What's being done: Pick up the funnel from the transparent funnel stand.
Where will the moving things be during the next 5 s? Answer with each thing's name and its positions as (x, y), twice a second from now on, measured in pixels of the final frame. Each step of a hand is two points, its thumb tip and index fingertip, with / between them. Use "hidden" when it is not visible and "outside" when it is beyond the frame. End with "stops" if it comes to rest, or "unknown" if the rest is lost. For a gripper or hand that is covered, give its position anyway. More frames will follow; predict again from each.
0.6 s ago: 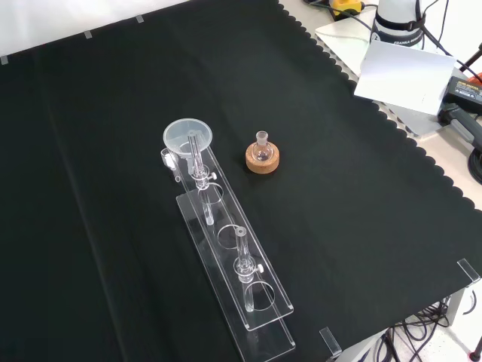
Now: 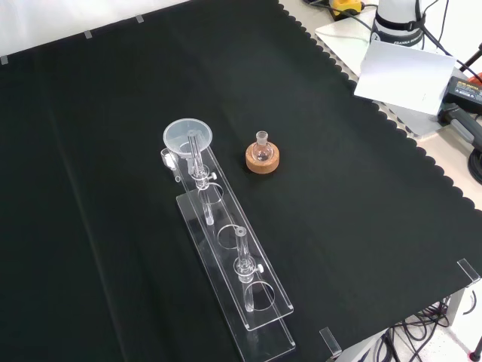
robot hand: outside outside outside outside (230, 60)/(163, 46) (239, 85)/(163, 74) (236, 119)/(156, 118) (231, 140)/(151, 147) (227, 146)/(148, 155) (224, 148)/(146, 157) (222, 150)/(149, 159)

